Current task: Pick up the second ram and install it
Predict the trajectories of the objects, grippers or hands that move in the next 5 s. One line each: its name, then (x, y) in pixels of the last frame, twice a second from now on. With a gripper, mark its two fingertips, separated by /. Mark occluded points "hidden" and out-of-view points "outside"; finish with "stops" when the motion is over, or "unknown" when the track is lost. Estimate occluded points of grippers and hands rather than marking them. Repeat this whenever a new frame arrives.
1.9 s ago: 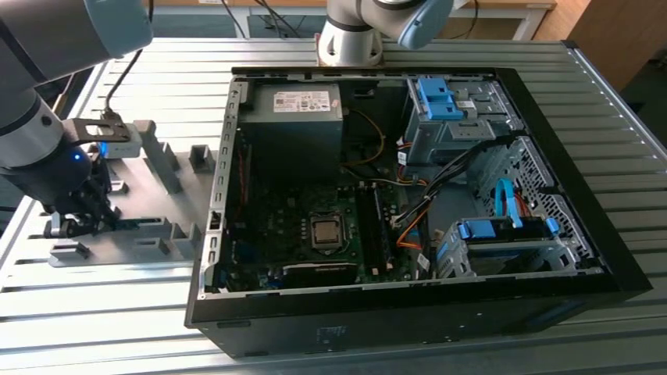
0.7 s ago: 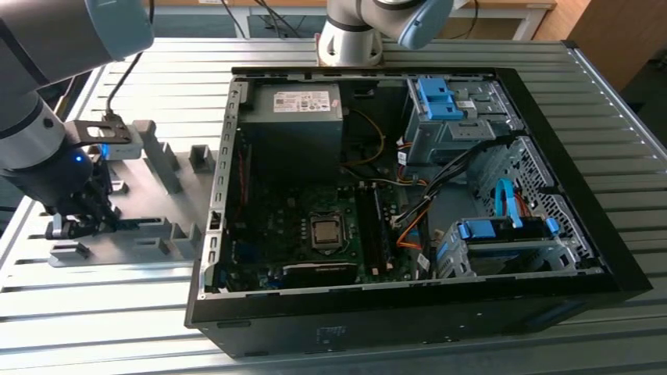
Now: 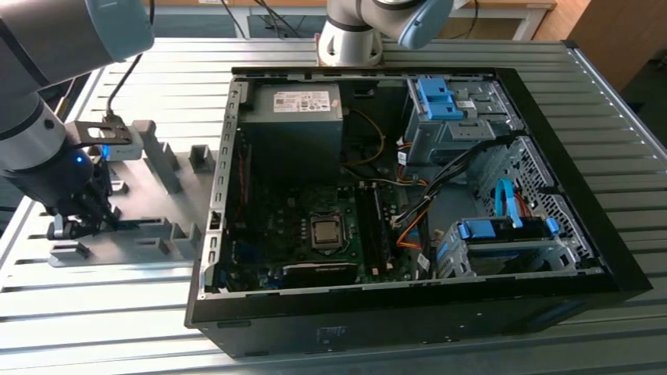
green RAM stick: (112, 226) (112, 226) (112, 226) (112, 226) (110, 224) (109, 222) (107, 220) (105, 218) (103, 216) (101, 214) (99, 211)
gripper: (112, 223)/(110, 230) (111, 225)/(110, 228) (111, 225)/(110, 228) (111, 225)/(110, 227) (110, 224)/(109, 226) (108, 222)/(108, 225) (106, 220)/(106, 223) (105, 218)/(104, 221) (103, 217)/(102, 219) (101, 214)/(100, 217) (99, 212)/(98, 215)

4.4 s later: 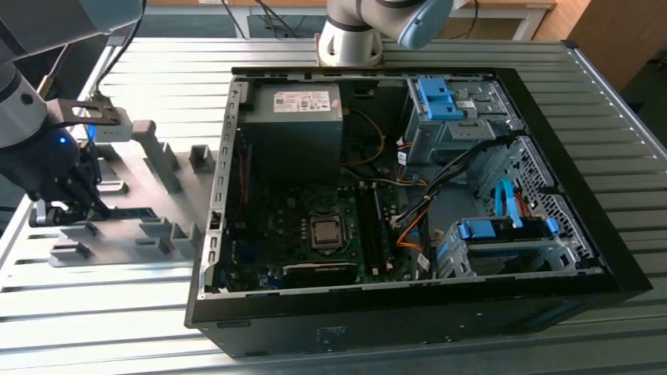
green RAM stick: (101, 215) (99, 212) (97, 209) (95, 207) (93, 204) (91, 202) (89, 199) (87, 197) (85, 196) stops
gripper: (102, 215)/(101, 217) (99, 212)/(98, 215) (97, 210)/(96, 213) (95, 208)/(94, 210) (92, 205)/(91, 208) (90, 203)/(89, 206) (88, 200)/(87, 203) (85, 198)/(84, 200) stops

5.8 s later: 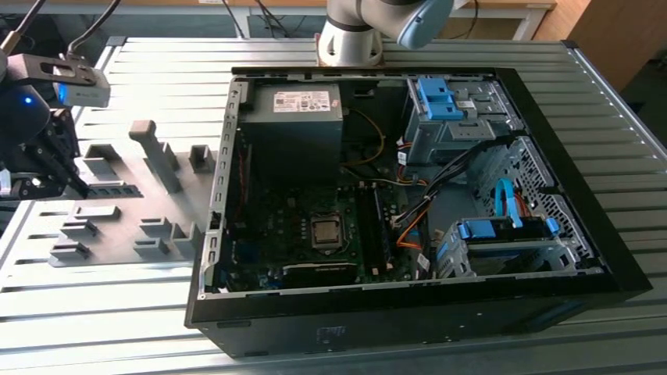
green RAM stick: (82, 192) (81, 191) (79, 190) (77, 187) (75, 185) (73, 183) (71, 181) (70, 179) (68, 177) (66, 175) (62, 171)
gripper: (82, 193)/(81, 196) (81, 193)/(80, 196) (80, 192)/(79, 194) (78, 189)/(76, 192) (75, 186)/(74, 189) (73, 184)/(72, 187) (71, 182)/(70, 185) (69, 180)/(68, 183) (68, 179)/(67, 182) (66, 177)/(65, 180) (64, 174)/(62, 177)

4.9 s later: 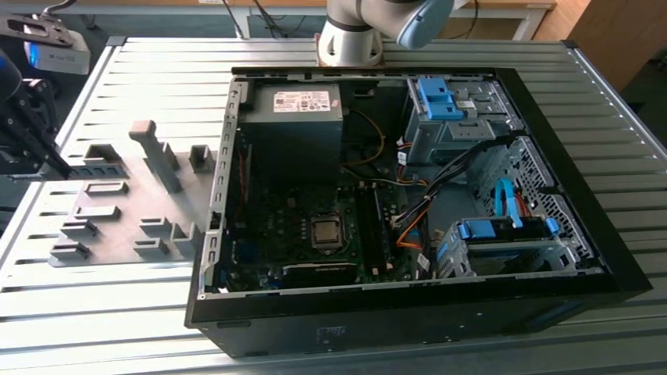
green RAM stick: (63, 172) (59, 168) (55, 164) (50, 159) (46, 155) (41, 150) (39, 148) (37, 146) (36, 144) (30, 138) (24, 131)
gripper: (64, 175)/(63, 178) (61, 171)/(59, 174) (57, 167)/(55, 170) (52, 162)/(50, 165) (47, 157)/(46, 160) (43, 153)/(42, 156) (42, 151)/(40, 154) (41, 150)/(39, 153) (38, 148)/(37, 151) (34, 143)/(32, 146) (27, 136)/(26, 139)

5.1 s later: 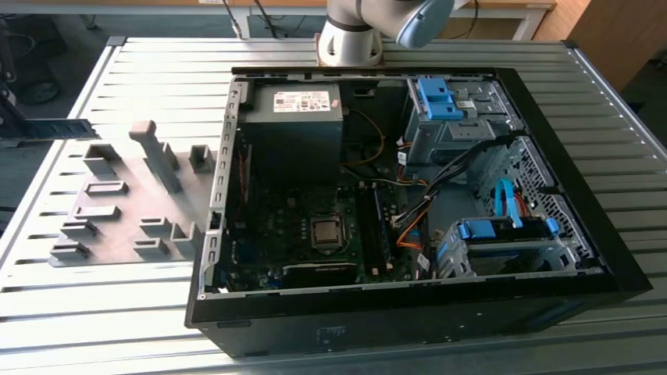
green RAM stick: (23, 129) (17, 123) (14, 119) (14, 119) (17, 119) (22, 119) (27, 119) (32, 119) (36, 119) (40, 119) (45, 119)
gripper: (26, 134)/(24, 137) (18, 126)/(16, 129) (15, 123)/(14, 126) (15, 123)/(13, 126) (18, 123)/(16, 126) (23, 123)/(21, 126) (30, 123)/(28, 126) (34, 123)/(33, 126) (38, 123)/(37, 126) (42, 123)/(41, 126) (47, 123)/(45, 126)

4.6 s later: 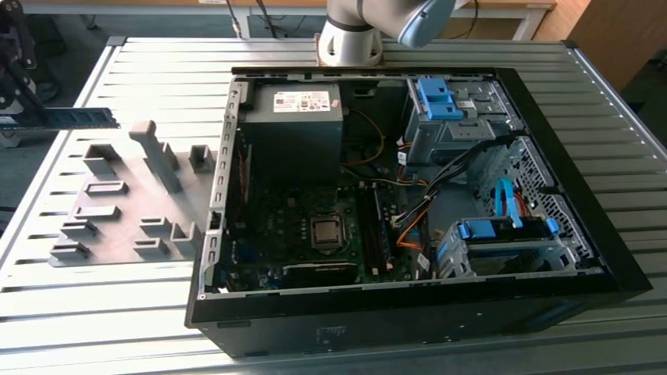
green RAM stick: (41, 119) (46, 119) (51, 119) (57, 119) (62, 119) (66, 119) (70, 119) (76, 118) (81, 118) (85, 118) (90, 118)
gripper: (43, 123)/(42, 126) (49, 123)/(47, 126) (53, 123)/(52, 126) (59, 123)/(57, 126) (64, 123)/(62, 126) (68, 123)/(66, 126) (73, 123)/(71, 126) (78, 123)/(76, 126) (82, 123)/(81, 126) (87, 123)/(86, 126) (92, 122)/(90, 125)

